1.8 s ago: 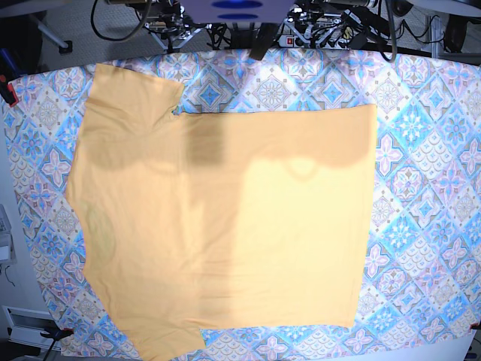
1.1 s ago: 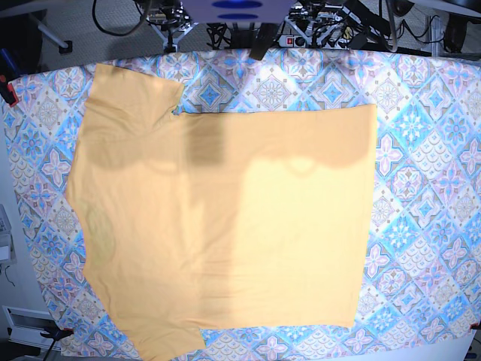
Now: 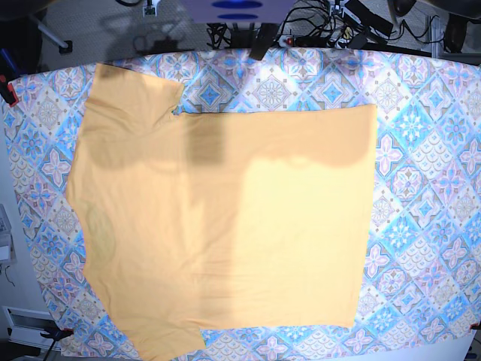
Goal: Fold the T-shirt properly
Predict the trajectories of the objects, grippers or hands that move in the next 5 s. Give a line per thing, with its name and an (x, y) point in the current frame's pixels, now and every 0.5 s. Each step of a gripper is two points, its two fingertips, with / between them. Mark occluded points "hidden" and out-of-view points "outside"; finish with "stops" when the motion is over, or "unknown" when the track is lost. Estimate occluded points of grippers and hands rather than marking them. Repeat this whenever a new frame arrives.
robot's left gripper: outside outside outside (345, 18)/(344, 18) (343, 81)/(342, 81) (348, 108)/(334, 113) (345, 100)/(336, 110) (350, 106)/(344, 118) (346, 119)/(345, 120) (345, 111)/(344, 112) (345, 111)/(344, 112)
robot's right gripper: outside outside (127, 4)/(127, 4) (121, 24)/(121, 24) (118, 51)/(118, 51) (113, 62)/(113, 62) (111, 67)/(111, 67) (111, 68)/(111, 68) (110, 69)/(110, 69) (94, 74)/(86, 72) (105, 87)/(96, 81)

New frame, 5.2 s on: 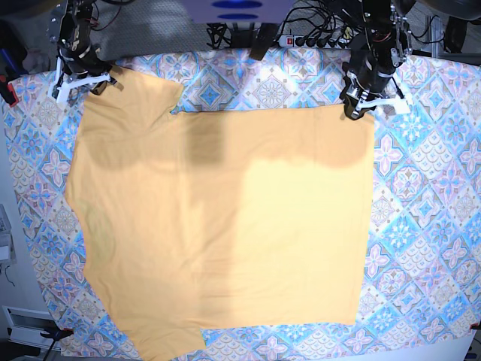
yellow T-shirt: (214, 213) (214, 213) (214, 208) (215, 188) (217, 179) (218, 208) (218, 215) stops
robot's left gripper: (345, 111)/(344, 112) (345, 112)/(344, 112) (347, 107)/(347, 107) (359, 73)/(359, 73) (360, 86)/(360, 86) (367, 159)/(366, 159) (364, 185)/(363, 185) (366, 169)/(356, 184) (366, 134)/(354, 150) (358, 127)/(348, 143) (354, 145)/(351, 151)
robot's right gripper: (107, 84)/(98, 78) (121, 86)/(112, 81) (119, 73)/(119, 73) (99, 47)/(98, 46) (94, 64)/(94, 64) (93, 150)/(92, 149) (109, 177)/(108, 176) (124, 192)/(117, 188) (101, 138)/(92, 135) (103, 125)/(94, 121) (104, 122)/(95, 118)

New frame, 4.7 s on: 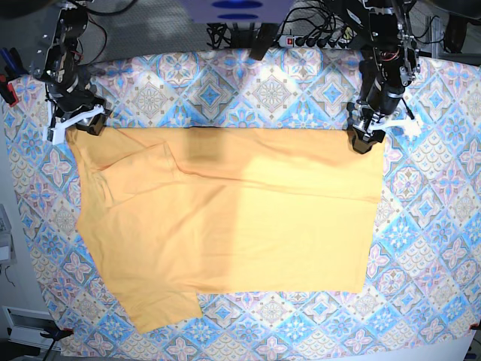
yellow T-shirt: (218, 215) (218, 215) (218, 215) (212, 194) (212, 159) (213, 144) stops
robot's left gripper: (357, 129)/(348, 145) (353, 145)/(351, 149) (352, 145)/(350, 149) (349, 131)/(349, 131) (357, 68)/(357, 69) (360, 68)/(353, 78) (375, 73)/(369, 83) (390, 125)/(382, 135) (394, 172)/(387, 183) (381, 208)/(371, 218) (368, 208)/(356, 217)
robot's right gripper: (103, 125)/(94, 121) (112, 117)/(102, 112) (127, 141)/(116, 131) (110, 121)/(109, 120) (98, 70)/(98, 70) (92, 71)/(88, 67) (68, 74)/(61, 68) (70, 123)/(63, 117) (93, 160)/(84, 156) (99, 175)/(91, 170) (101, 172)/(93, 167)

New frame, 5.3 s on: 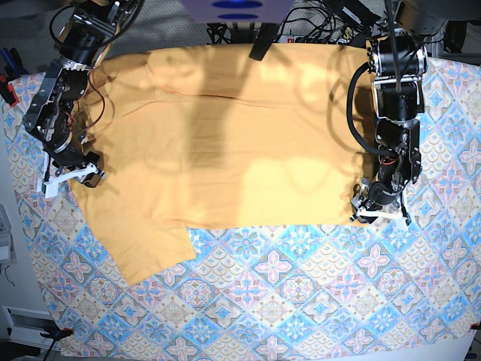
robot's left gripper: (365, 204)/(354, 214) (364, 202)/(354, 210) (345, 192)/(344, 192) (357, 193)/(356, 193) (371, 195)/(355, 210) (368, 199)/(351, 213) (345, 195)/(343, 196) (357, 192)/(356, 192) (359, 187)/(358, 188) (360, 184)/(359, 185) (360, 182)/(359, 183)
robot's right gripper: (101, 176)/(92, 171) (101, 175)/(93, 170) (101, 175)/(93, 170) (100, 180)/(92, 175) (101, 179)/(93, 173) (101, 179)/(92, 173) (100, 181)/(92, 176) (90, 206)/(83, 200) (101, 200)/(93, 195) (86, 202)/(78, 198) (89, 193)/(81, 189)

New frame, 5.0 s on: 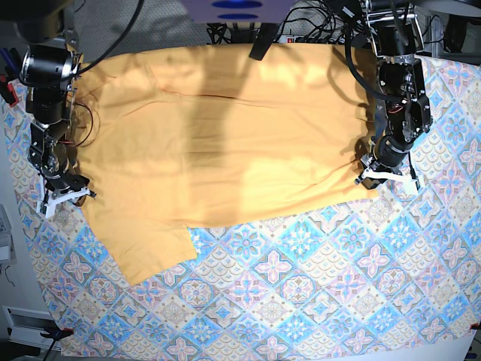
yellow T-shirt: (211, 140) (213, 140) (213, 140) (213, 140) (213, 140) (213, 140) (212, 140) (211, 136) (209, 120) (206, 107) (204, 104)
robot's left gripper: (360, 182)/(359, 183) (359, 182)/(358, 183) (359, 182)/(358, 183) (359, 178)/(358, 178) (359, 177)/(358, 178) (359, 178)/(358, 179) (359, 178)/(358, 179) (358, 175)/(357, 175) (373, 160)/(372, 160) (370, 132)/(369, 132) (367, 103)/(366, 103)
robot's right gripper: (89, 193)/(81, 189) (111, 195)/(104, 193) (101, 201)/(95, 198) (97, 204)/(96, 203) (98, 206)/(93, 204) (99, 202)/(94, 199) (96, 202)/(96, 202) (77, 194)/(77, 194) (64, 167)/(64, 167) (58, 144)/(57, 144) (66, 138)/(66, 138)

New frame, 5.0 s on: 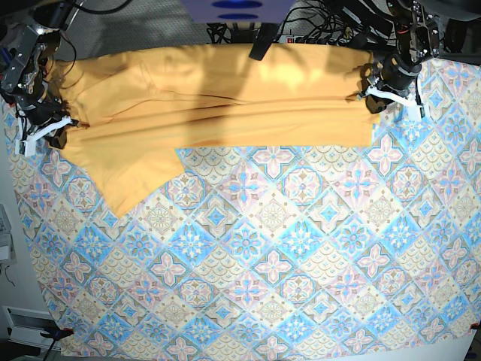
robot's left gripper: (367, 103)/(366, 103) (372, 98)/(361, 103) (367, 99)/(355, 104) (367, 102)/(355, 107) (367, 107)/(356, 112) (368, 107)/(356, 112) (367, 112)/(356, 117) stops
robot's right gripper: (66, 138)/(66, 138) (67, 154)/(65, 154) (78, 190)/(70, 187) (120, 198)/(112, 197) (125, 190)/(121, 190) (100, 183)/(99, 183) (86, 172)/(84, 172) (110, 191)/(99, 190) (115, 182)/(115, 182) (90, 184)/(90, 184) (106, 185)/(95, 183)

